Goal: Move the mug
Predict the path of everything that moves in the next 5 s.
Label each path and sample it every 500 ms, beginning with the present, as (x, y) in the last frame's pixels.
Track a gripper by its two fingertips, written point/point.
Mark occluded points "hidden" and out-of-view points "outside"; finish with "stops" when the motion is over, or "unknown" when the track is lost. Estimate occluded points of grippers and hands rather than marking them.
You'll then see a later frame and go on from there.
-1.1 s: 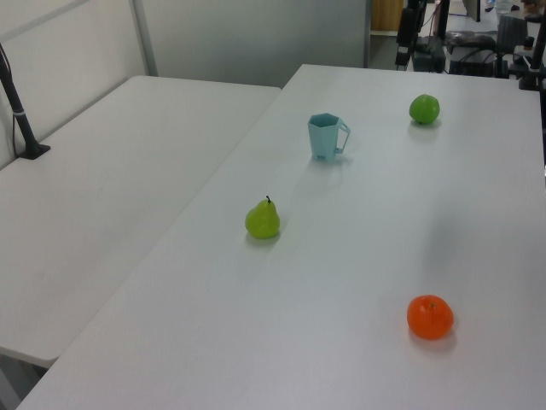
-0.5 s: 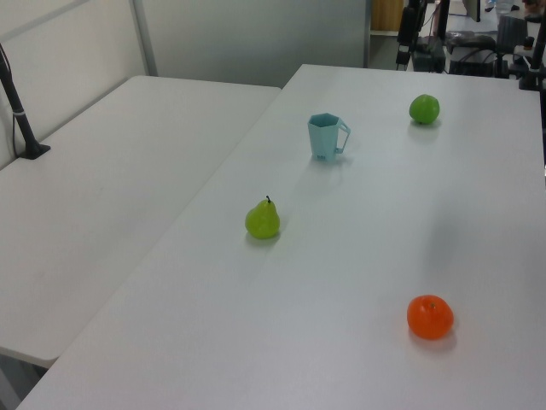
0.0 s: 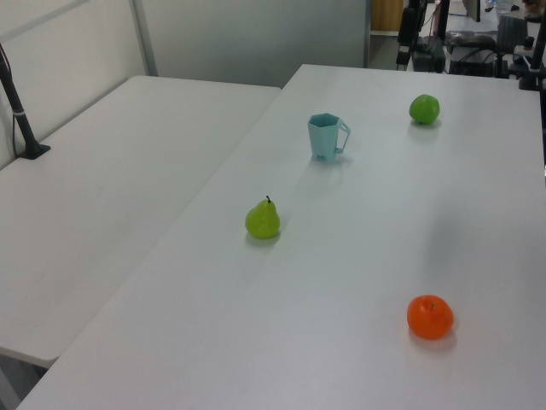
light blue hexagonal mug: (326, 137) (326, 137) (326, 137) (326, 137) (326, 137) (326, 137) (326, 137) (324, 137) (319, 136) (319, 134) (318, 111)
gripper: (409, 51)/(401, 64) (389, 59)/(379, 71) (370, 73)/(359, 86) (360, 91)/(351, 105) (353, 108)/(346, 120) (356, 125)/(350, 138) (348, 133)/(342, 146) (344, 138)/(340, 147) (343, 141)/(341, 145) (343, 140)/(341, 145) (341, 119)/(339, 123)

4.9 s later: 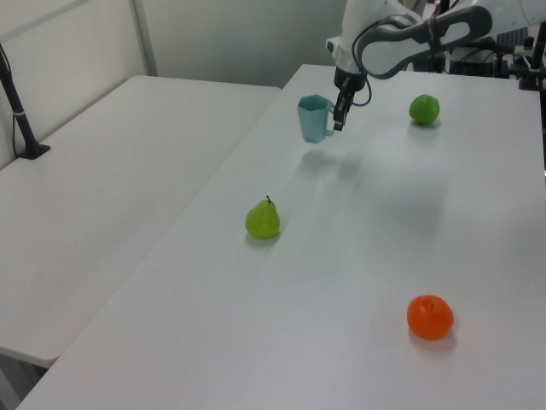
light blue hexagonal mug: (317, 119) (328, 77) (356, 64) (396, 98) (404, 146) (404, 166) (407, 171) stops
gripper: (340, 124)/(338, 129) (351, 86)/(349, 90) (387, 64)/(385, 67) (428, 99)/(427, 103) (434, 149)/(433, 153) (432, 170)/(431, 174) (434, 174)/(432, 179) (435, 172)/(432, 182) (444, 150)/(440, 167) (458, 76)/(452, 90) (446, 42)/(433, 54)

